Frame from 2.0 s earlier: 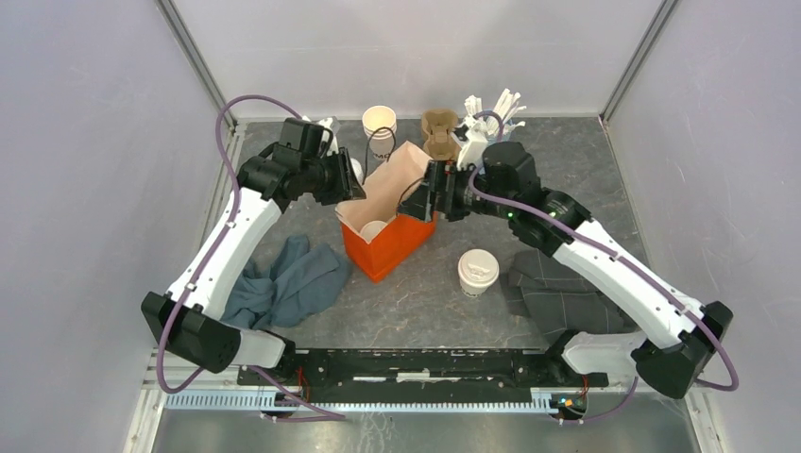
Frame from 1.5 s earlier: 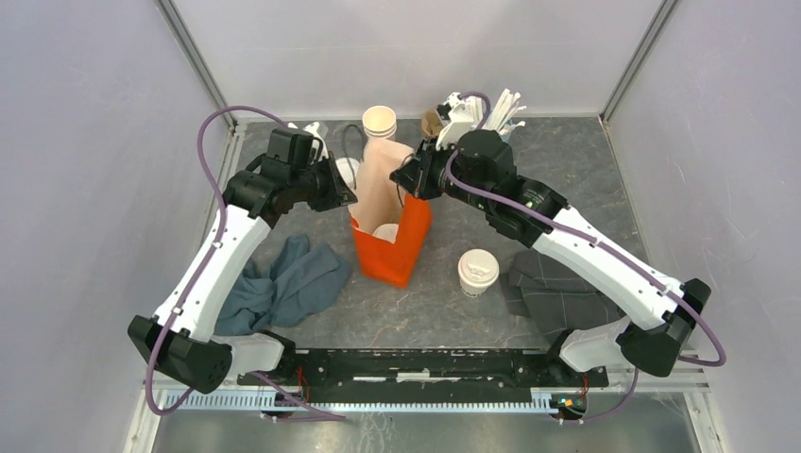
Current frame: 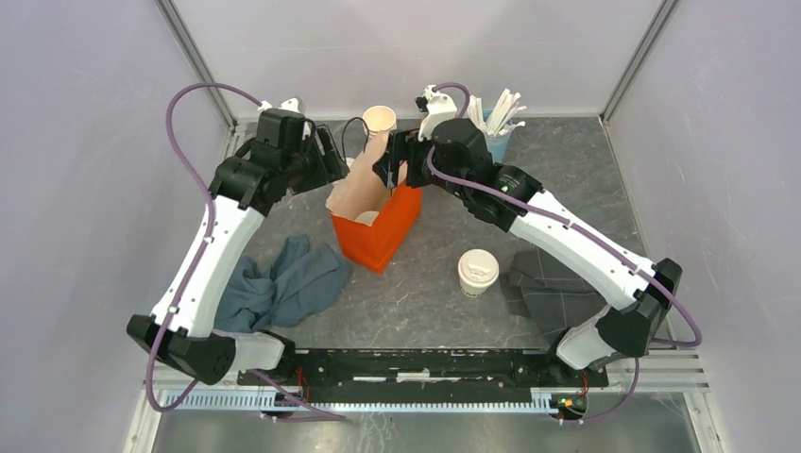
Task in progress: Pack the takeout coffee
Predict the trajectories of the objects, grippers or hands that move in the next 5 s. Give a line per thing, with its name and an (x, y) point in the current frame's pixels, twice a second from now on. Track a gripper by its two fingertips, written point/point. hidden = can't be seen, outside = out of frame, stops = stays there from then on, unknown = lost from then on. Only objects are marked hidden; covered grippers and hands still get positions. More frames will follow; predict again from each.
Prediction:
orange paper bag: (374, 209) (376, 192) (397, 208) (405, 208) (408, 207) (402, 198) (399, 194) (383, 198) stops
white lidded coffee cup: (368, 229) (377, 218) (393, 227) (404, 230) (405, 232) (399, 223) (393, 218) (363, 213) hidden hidden hidden
brown cardboard cup carrier: hidden (382, 209) (400, 220) (409, 222) (411, 222) (405, 213) (401, 209) hidden hidden hidden hidden
robot's left gripper: (319, 178)/(346, 168) (345, 163)/(345, 163) (336, 175)/(349, 170) (337, 184)/(365, 175) (368, 205)/(385, 197) (380, 188)/(380, 188) (374, 179)/(374, 179) (352, 163)/(374, 162) (299, 176)/(339, 167) (306, 195)/(335, 185) (319, 180)/(332, 176)
robot's right gripper: (376, 165)/(407, 158) (395, 142)/(395, 142) (413, 154)/(423, 152) (430, 170)/(467, 157) (432, 112)/(467, 97) (425, 133)/(441, 122) (431, 138)/(437, 134) (420, 177)/(431, 173) (436, 154)/(469, 144) (447, 155)/(478, 147) (444, 161)/(473, 153)

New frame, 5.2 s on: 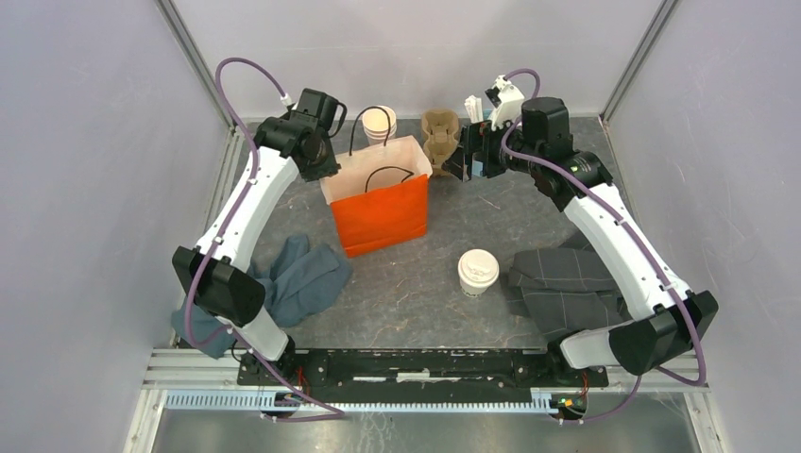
orange paper bag: (378, 198) (377, 201) (369, 226) (370, 232) (369, 239) (363, 249) (356, 257) (361, 251) (381, 227) (394, 208) (382, 221)
white lidded coffee cup: hidden (358, 214) (357, 214) (361, 219) (364, 226) (358, 237) (352, 245) (354, 245) (368, 235) (376, 221) (369, 224)
brown cardboard cup carrier: hidden (380, 208) (375, 228) (380, 232) (382, 235) (376, 246) (370, 254) hidden (389, 239) (402, 219) (389, 230)
robot's left gripper: (321, 176)/(328, 174) (326, 175)/(326, 175) (333, 181)/(333, 181) (330, 187)/(330, 187) (330, 195)/(330, 195) (321, 200)/(321, 200) (322, 203)/(322, 203) (322, 204)/(322, 204) (331, 195)/(331, 195) (338, 188)/(338, 188) (333, 182)/(333, 182)
robot's right gripper: (444, 165)/(473, 156) (437, 175)/(466, 155) (409, 205)/(427, 178) (407, 236)/(421, 207) (387, 272)/(394, 244) (384, 261)/(401, 233) (353, 279)/(366, 261) (359, 258)/(378, 234) (397, 193)/(397, 193) (401, 172)/(417, 146) (414, 200)/(447, 178)

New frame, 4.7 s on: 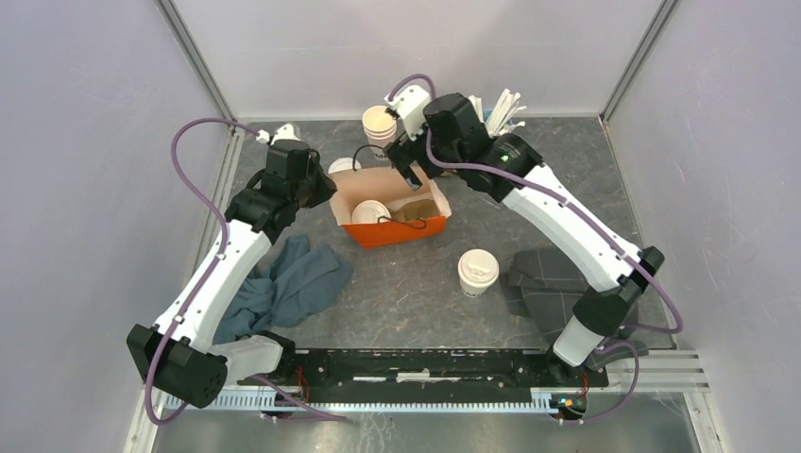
orange paper bag: (389, 206) (376, 234) (371, 237) (378, 217) (387, 203) (390, 210) (391, 213) (391, 216) stops
brown cardboard cup carrier: (398, 216) (381, 243) (376, 245) (385, 227) (390, 210) (388, 211) (389, 213) (389, 215) hidden hidden hidden
robot's left gripper: (333, 184)/(333, 184) (335, 182)/(335, 182) (334, 181)/(334, 181) (333, 186)/(333, 186) (340, 186)/(340, 186) (341, 192)/(341, 192) (341, 192)/(341, 192) (347, 194)/(347, 194) stops
robot's right gripper: (405, 168)/(435, 140) (388, 232)/(409, 214) (345, 246)/(354, 239) (379, 215)/(391, 210) (384, 190)/(403, 179) (388, 222)/(404, 193) (398, 241)/(401, 208) (382, 237)/(376, 203) (380, 237)/(370, 204) (376, 233)/(368, 206) (373, 227)/(369, 208)

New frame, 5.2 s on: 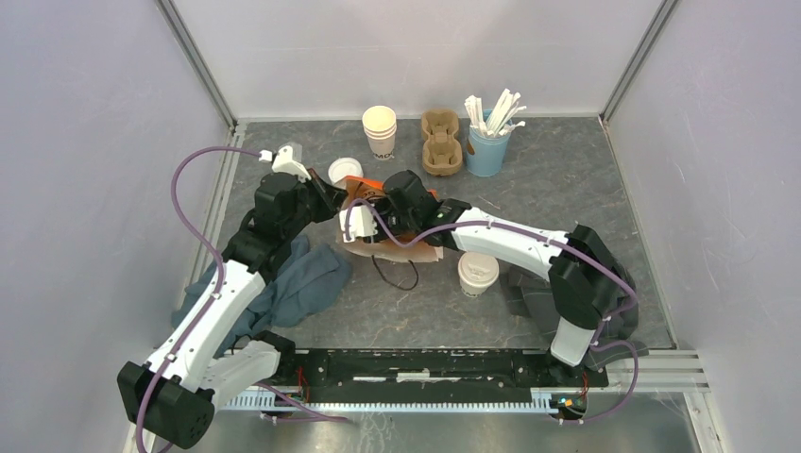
orange paper bag: (392, 222) (384, 219) (382, 218) (379, 220) (376, 229) stops
white lidded coffee cup: hidden (368, 226) (366, 223) (370, 220) (403, 201) (451, 177) (465, 199) (465, 220) stops
brown cardboard cup carrier: hidden (391, 224) (391, 224) (388, 227) (379, 232) (371, 231) (374, 234) stops
robot's left gripper: (347, 192)/(347, 192) (347, 195)/(347, 195) (344, 196)/(344, 196) (341, 193)/(341, 193) (329, 190)/(329, 190) (329, 191)/(329, 191) (329, 189)/(329, 189) (333, 192)/(333, 192) (334, 193)/(334, 193) (336, 193)/(336, 193) (339, 188)/(339, 188)
robot's right gripper: (373, 224)/(371, 210) (366, 215)/(366, 209) (367, 208)/(368, 204) (377, 207)/(379, 204) (413, 185)/(415, 183) (484, 150)/(485, 149) (482, 193)/(484, 194) (479, 204)/(483, 206) (480, 209)/(495, 214) (423, 201)/(447, 174) (382, 246)/(398, 206)

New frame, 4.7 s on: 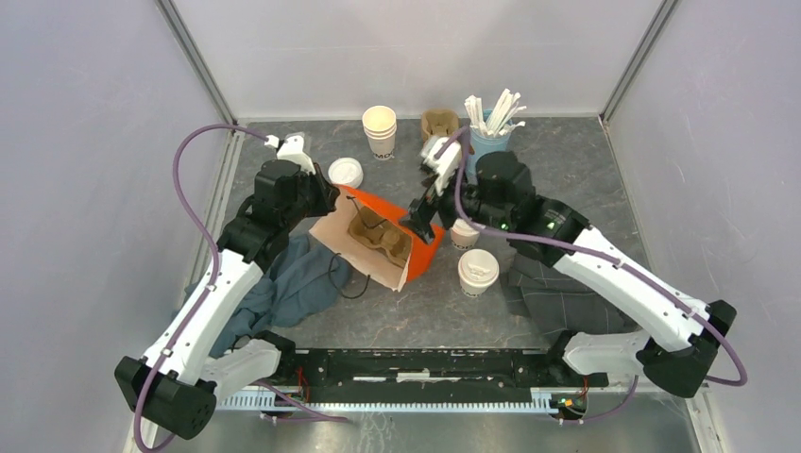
orange paper bag: (377, 235) (375, 232) (375, 231) (376, 232) (376, 222) (365, 219) (371, 216) (377, 209) (379, 206) (375, 226) (374, 239)
brown cardboard cup carrier: (379, 237) (378, 235) (378, 234) hidden (387, 229) hidden (377, 219) (377, 211) hidden hidden hidden
robot's left gripper: (338, 190)/(338, 190) (341, 188)/(341, 188) (304, 203)/(337, 184) (304, 253)/(332, 225) (337, 237)/(341, 234) (350, 160)/(350, 160) (355, 200)/(355, 200) (354, 205)/(354, 205) (364, 186)/(364, 186) (358, 179)/(358, 179) (368, 160)/(368, 160)
robot's right gripper: (398, 220)/(420, 185) (377, 233)/(393, 199) (379, 199)/(379, 199) (387, 198)/(387, 198) (390, 194)/(390, 194) (406, 202)/(406, 202) (402, 207)/(402, 207) (402, 205)/(402, 205) (412, 199)/(412, 199) (410, 202)/(410, 202) (402, 206)/(402, 206)

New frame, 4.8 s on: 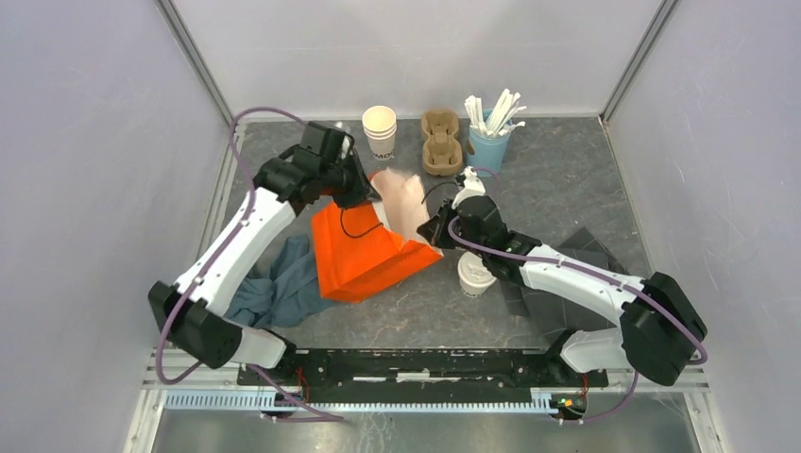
orange paper bag: (373, 239) (377, 239) (384, 226) (392, 202) (384, 209) (387, 212) (387, 212) (390, 214) (396, 220) (403, 225) (394, 222)
white lidded coffee cup: (467, 224) (467, 224) (467, 224) (467, 224) (467, 224) (467, 224) (467, 224) (477, 225) (496, 226) (514, 228) (516, 229)
brown cardboard cup carrier: hidden hidden hidden (391, 204) (389, 211) (392, 214) (392, 214) (393, 218) (395, 225) (397, 232) (391, 229)
robot's left gripper: (379, 197)/(379, 197) (367, 194)/(367, 194) (376, 193)/(376, 193) (369, 199)/(369, 199) (362, 206)/(362, 206) (357, 207)/(357, 207) (357, 207)/(357, 207) (354, 208)/(354, 208) (331, 224)/(346, 205) (300, 189)/(331, 171) (325, 204)/(353, 194)
robot's right gripper: (418, 228)/(418, 228) (427, 219)/(427, 219) (406, 193)/(438, 188) (414, 180)/(445, 160) (413, 202)/(444, 184) (401, 207)/(435, 186) (412, 229)/(441, 203) (405, 197)/(407, 197) (405, 164)/(405, 164) (386, 183)/(386, 183) (382, 182)/(382, 182)

